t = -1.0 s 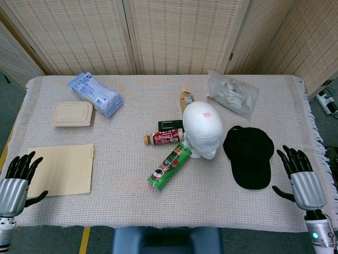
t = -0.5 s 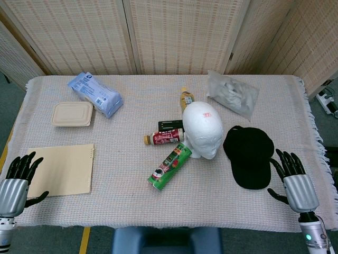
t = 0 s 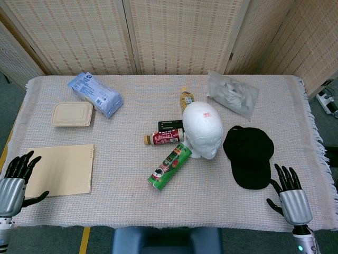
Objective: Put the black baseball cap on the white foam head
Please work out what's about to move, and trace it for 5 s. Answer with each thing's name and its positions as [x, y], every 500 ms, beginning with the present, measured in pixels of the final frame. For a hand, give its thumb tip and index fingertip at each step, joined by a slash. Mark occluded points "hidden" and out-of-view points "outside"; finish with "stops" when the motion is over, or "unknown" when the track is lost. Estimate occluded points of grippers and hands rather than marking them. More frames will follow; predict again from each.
black baseball cap: [249, 157] [249, 157] [249, 157] [249, 157] [249, 154] [250, 148] [250, 142] [252, 139] [260, 132] [268, 115] [248, 84]
left hand: [48, 192]/[41, 157] [44, 190]/[35, 155] [43, 189]/[32, 153] [41, 187]/[30, 151] [40, 185]/[27, 150] [37, 184]/[24, 149] [37, 184]/[23, 149] [36, 183]/[22, 149] [35, 183]/[22, 149] [36, 183]/[22, 149] [37, 184]/[25, 150]
right hand: [267, 199]/[270, 180] [265, 196]/[269, 183] [261, 193]/[268, 181] [258, 190]/[266, 178] [255, 184]/[264, 173] [257, 177]/[265, 167] [259, 169]/[265, 161] [266, 164]/[270, 157] [281, 152]/[282, 149] [288, 132]/[290, 128] [273, 99]/[275, 94]

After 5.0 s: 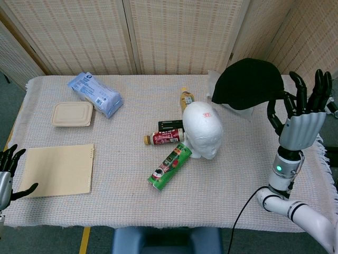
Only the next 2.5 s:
black baseball cap: [248, 84] [219, 86] [206, 101] [206, 118] [206, 128] [206, 133]
right hand: [273, 99]/[275, 94] [239, 103]/[241, 98] [223, 120]/[226, 116] [221, 143]/[224, 139] [221, 156]/[224, 152] [226, 164]/[232, 150]

